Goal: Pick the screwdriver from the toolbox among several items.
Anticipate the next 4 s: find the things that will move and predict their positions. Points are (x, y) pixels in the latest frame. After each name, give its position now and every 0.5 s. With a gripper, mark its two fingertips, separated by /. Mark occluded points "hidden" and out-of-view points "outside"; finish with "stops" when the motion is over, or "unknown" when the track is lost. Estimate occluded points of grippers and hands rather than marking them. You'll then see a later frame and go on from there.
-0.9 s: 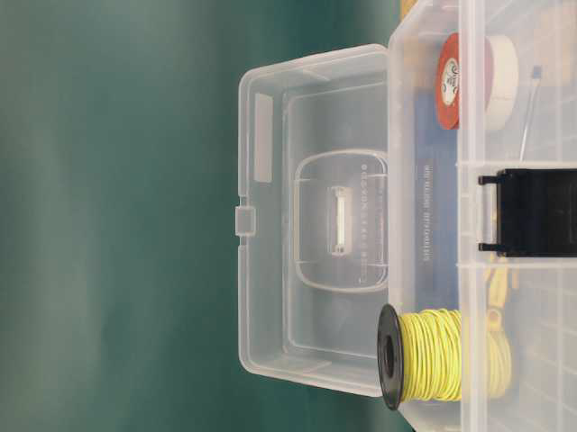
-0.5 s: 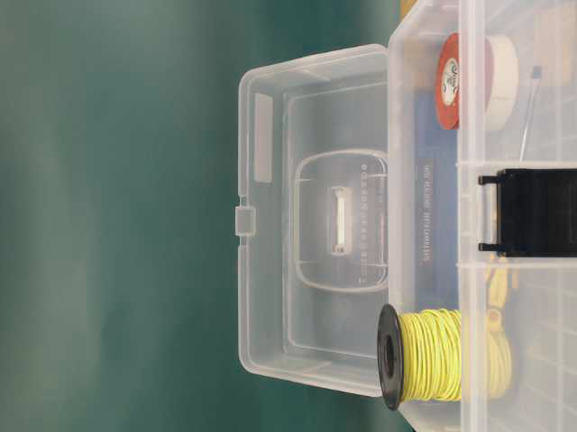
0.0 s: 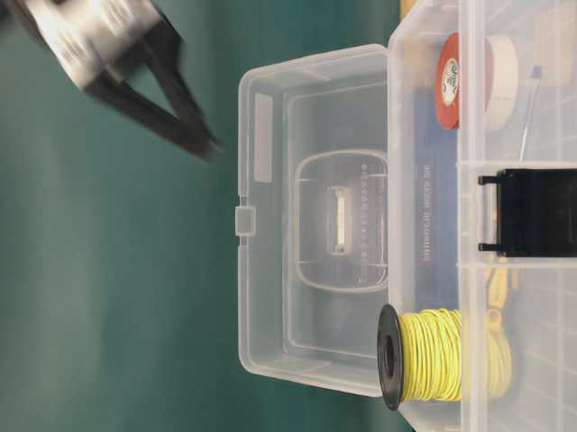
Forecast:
yellow and black screwdriver: (510, 216) (510, 216) (434, 201) (357, 186) hidden hidden hidden hidden hidden
black robot gripper: (210, 159)/(222, 149) (446, 252)/(444, 245) (400, 241)/(400, 233) (351, 229)/(354, 221) outside outside outside outside outside

